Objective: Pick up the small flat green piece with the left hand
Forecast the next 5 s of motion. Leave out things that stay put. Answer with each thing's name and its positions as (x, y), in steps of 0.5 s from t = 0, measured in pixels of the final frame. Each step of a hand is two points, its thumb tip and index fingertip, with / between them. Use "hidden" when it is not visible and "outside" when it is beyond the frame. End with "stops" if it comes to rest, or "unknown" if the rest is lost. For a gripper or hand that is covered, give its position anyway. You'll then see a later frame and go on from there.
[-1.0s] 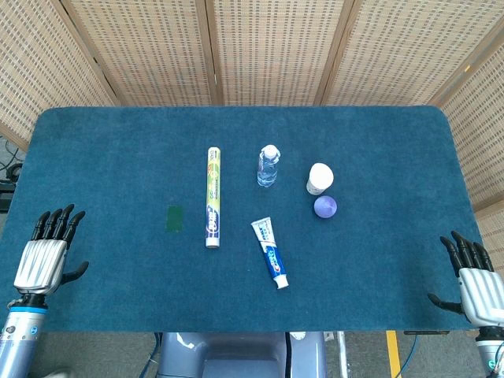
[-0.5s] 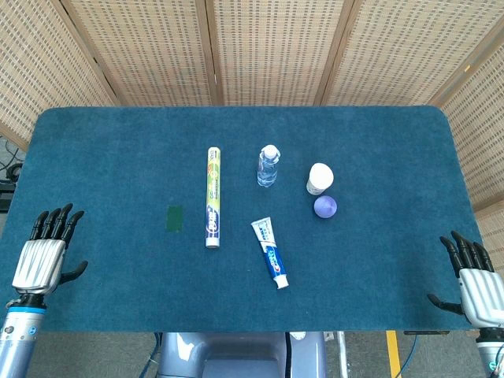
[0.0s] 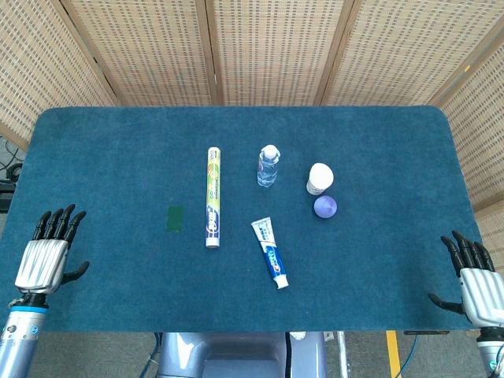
left robot hand: (87, 263)/(85, 213) (93, 260)/(91, 211) (115, 243)/(120, 199) (139, 235)/(146, 191) (156, 232)/(161, 188) (165, 234)/(171, 189) (170, 234)/(179, 189) (172, 231)/(180, 189) (172, 225)/(181, 189) (172, 222)/(181, 189) (169, 227)/(177, 196)

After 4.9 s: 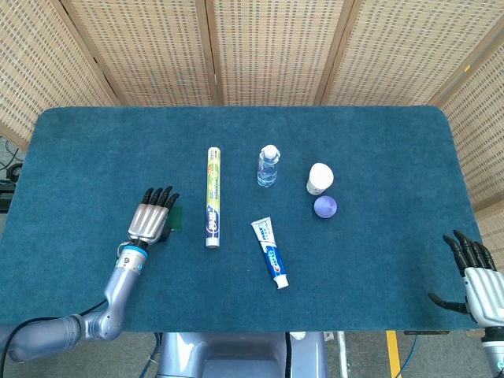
small flat green piece: (174, 219) (174, 219) (174, 219) (174, 219) (174, 218) (174, 216) (174, 215) (174, 214) (173, 211) (169, 201) (161, 194)
left robot hand: (169, 226)/(178, 195) (167, 229)/(173, 202) (169, 235)/(177, 203) (171, 231)/(179, 203) (174, 227)/(180, 204) (175, 223)/(179, 207) (174, 221)/(177, 209) (171, 218)/(175, 208) (168, 211)/(171, 201) (165, 197)/(167, 187) (154, 190)/(156, 178)

